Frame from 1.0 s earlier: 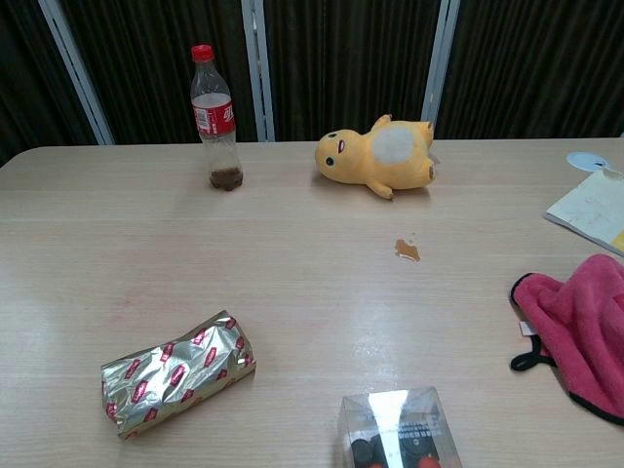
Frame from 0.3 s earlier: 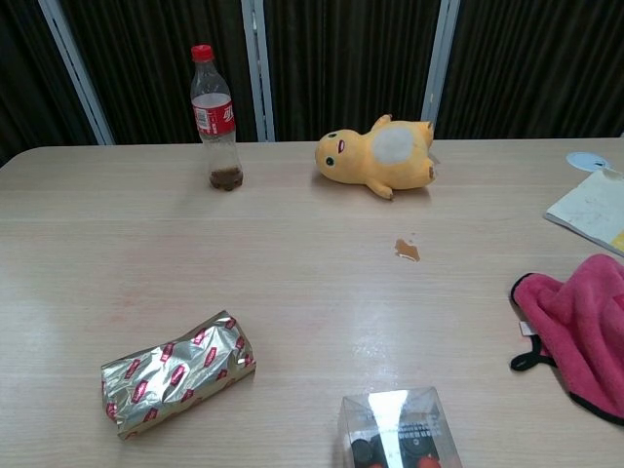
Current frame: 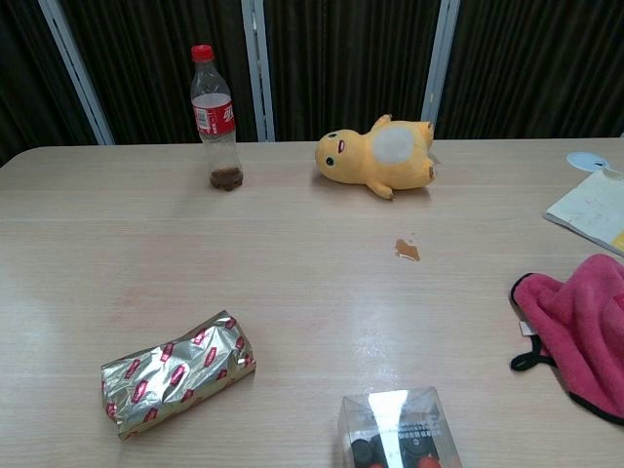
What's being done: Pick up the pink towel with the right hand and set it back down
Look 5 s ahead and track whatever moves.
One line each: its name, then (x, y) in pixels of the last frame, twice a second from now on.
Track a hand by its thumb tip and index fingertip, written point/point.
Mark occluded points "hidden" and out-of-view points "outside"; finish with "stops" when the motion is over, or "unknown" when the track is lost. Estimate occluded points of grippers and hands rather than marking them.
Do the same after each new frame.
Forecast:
pink towel with black trim: (595, 331) (595, 331) (595, 331) (595, 331) (595, 332) (599, 336) (582, 301) (544, 247) (525, 234) (488, 238) (429, 244)
five-fingered robot hand: outside outside outside (622, 321)/(609, 241) (622, 320)/(595, 251) (622, 336)/(612, 292) (616, 299)/(605, 255) (568, 242)/(558, 201) (545, 231)/(539, 192) (499, 237)/(497, 200) (432, 244)/(429, 206)

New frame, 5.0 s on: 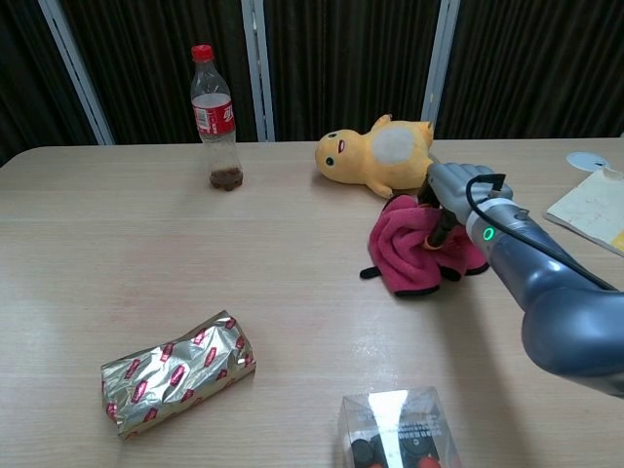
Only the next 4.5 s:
pink towel with black trim: (425, 245) (375, 254) (423, 241) (501, 219) (509, 227) (456, 240) (484, 216) (572, 209) (584, 283) (588, 308)
five-fingered robot hand: (427, 245)/(424, 207) (379, 256)/(374, 219) (436, 243)/(433, 206) (522, 214)/(521, 177) (523, 228)/(521, 190) (467, 241)/(463, 201) (514, 207)/(508, 164) (610, 175)/(603, 125) outside outside

